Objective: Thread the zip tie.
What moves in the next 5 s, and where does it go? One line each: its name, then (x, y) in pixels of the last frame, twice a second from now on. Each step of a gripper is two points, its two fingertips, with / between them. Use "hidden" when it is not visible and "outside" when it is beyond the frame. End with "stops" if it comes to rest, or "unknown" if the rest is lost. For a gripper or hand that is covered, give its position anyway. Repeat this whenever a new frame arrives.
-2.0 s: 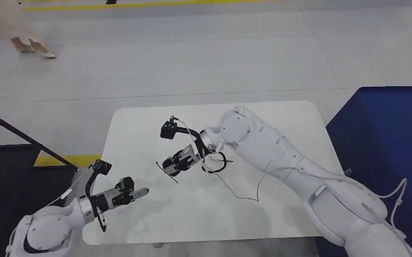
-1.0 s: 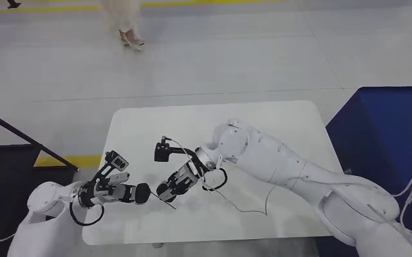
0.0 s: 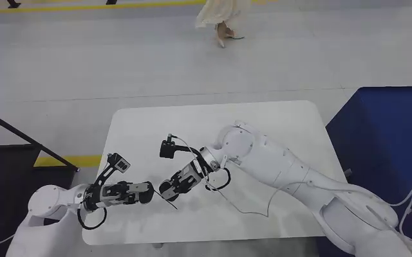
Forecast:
black zip tie: (164, 199) (162, 198) (159, 196) (156, 192) (156, 184) (160, 183) (162, 183) (162, 182) (162, 180) (161, 181) (157, 188)
robot's left gripper: (155, 191)/(149, 186) (156, 190)/(155, 190) (150, 186)/(150, 186) (144, 180)/(144, 180) (144, 175)/(144, 174) (150, 175)/(149, 175) (145, 173)/(145, 173) (148, 175)/(147, 175) (148, 177)/(147, 177) (140, 168)/(100, 162) (141, 169)/(95, 163)
robot's right gripper: (162, 199)/(162, 199) (161, 202)/(161, 202) (160, 203)/(161, 197) (170, 190)/(157, 177) (172, 186)/(156, 183) (160, 174)/(155, 175) (153, 178)/(150, 179) (152, 180)/(151, 180) (152, 179)/(152, 179) (160, 175)/(159, 175) (160, 202)/(159, 202)

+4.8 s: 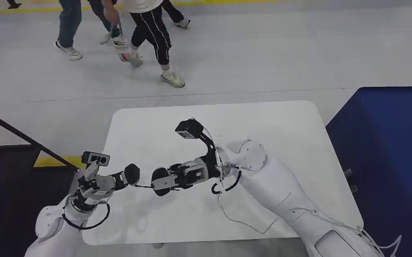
black zip tie: (157, 188) hidden hidden (211, 235) (203, 240) (203, 216) (239, 169) (228, 145) (255, 141) (281, 137) (292, 136)
robot's left gripper: (141, 169)/(95, 163) (141, 169)/(95, 163) (141, 169)/(95, 163) (141, 169)/(95, 163) (141, 169)/(95, 163) (141, 169)/(95, 163) (141, 169)/(95, 163) (141, 169)/(95, 163) (141, 169)/(95, 163) (204, 179)/(188, 153) (215, 183)/(203, 150)
robot's right gripper: (152, 187)/(152, 187) (151, 229)/(151, 228) outside (214, 237)/(213, 236) (188, 240)/(188, 239) (226, 233)/(225, 232) (233, 193)/(232, 192) (239, 140)/(239, 140) (266, 140)/(266, 140) (288, 131)/(288, 131) (288, 131)/(288, 131)

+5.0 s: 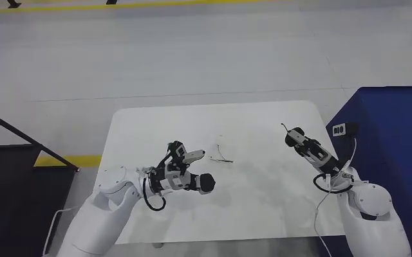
robot's left gripper: (215, 183)/(203, 150) (224, 147)/(239, 117) (205, 139)/(239, 128) (206, 143)/(243, 138) (219, 149)/(234, 147) (218, 150)/(232, 148) (216, 151)/(228, 149) (218, 152)/(225, 150) (220, 152)/(222, 152) (226, 148)/(226, 147) (232, 138)/(232, 137)

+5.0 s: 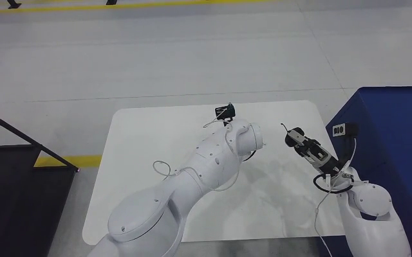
black zip tie: (292, 136) (305, 135) (309, 138) (299, 139) (299, 135) (303, 132) (302, 134) (302, 135) (304, 135) (305, 134) (307, 131)
black zip tie: hidden hidden hidden (274, 113) (277, 111) (278, 112) (279, 114) (280, 116) (285, 121) (290, 126) (292, 122)
robot's left gripper: (232, 138)/(232, 137) (256, 125)/(257, 124) (257, 124)/(258, 124) (275, 108)/(275, 108) (279, 106)/(279, 106) (278, 107)/(278, 107) (279, 110)/(279, 110) (280, 110)/(280, 110) (284, 115)/(284, 115) (288, 121)/(290, 121) (262, 119)/(291, 108)
robot's right gripper: (288, 131)/(288, 131) (307, 131)/(307, 132) (310, 132)/(310, 132) (291, 135)/(291, 135) (298, 130)/(298, 130) (299, 130)/(298, 130) (298, 132)/(298, 132) (298, 133)/(298, 133) (301, 133)/(300, 133) (302, 132)/(302, 132) (313, 123)/(312, 123)

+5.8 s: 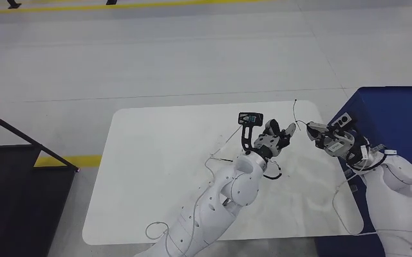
black zip tie: (310, 126) (307, 128) (306, 130) (306, 130) (305, 131) (306, 130) (313, 121) (317, 119) (313, 122) (313, 123) (274, 191)
black zip tie: (295, 116) (292, 118) (292, 121) (292, 121) (292, 122) (293, 123) (300, 126) (304, 130) (306, 132) (305, 134) (273, 199)
robot's left gripper: (277, 123)/(297, 125) (284, 126)/(301, 127) (292, 127)/(292, 127) (289, 127)/(293, 127) (291, 130)/(297, 130) (292, 129)/(293, 129) (298, 137)/(298, 137) (300, 142)/(301, 142) (299, 142)/(305, 144) (259, 128)/(295, 132) (206, 123)/(235, 113)
robot's right gripper: (307, 123)/(306, 124) (304, 126)/(303, 126) (304, 127)/(303, 128) (305, 127)/(305, 127) (299, 130)/(299, 130) (301, 128)/(301, 129) (313, 116)/(313, 116) (317, 114)/(317, 114) (312, 118)/(312, 119) (312, 119)/(312, 119) (305, 120)/(305, 120)

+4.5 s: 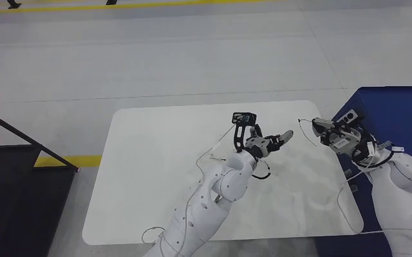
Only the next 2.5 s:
black zip tie: (313, 123) (274, 191) (267, 204) stops
black zip tie: (305, 134) (273, 199) (267, 212) stops
robot's left gripper: (259, 128)/(295, 132) (206, 123)/(235, 113) (210, 125)/(238, 114) (206, 124)/(236, 119) stops
robot's right gripper: (312, 119)/(312, 119) (305, 120)/(305, 120) (328, 106)/(299, 127) (290, 141)/(281, 147) (259, 190)/(270, 168) (269, 166)/(277, 148)

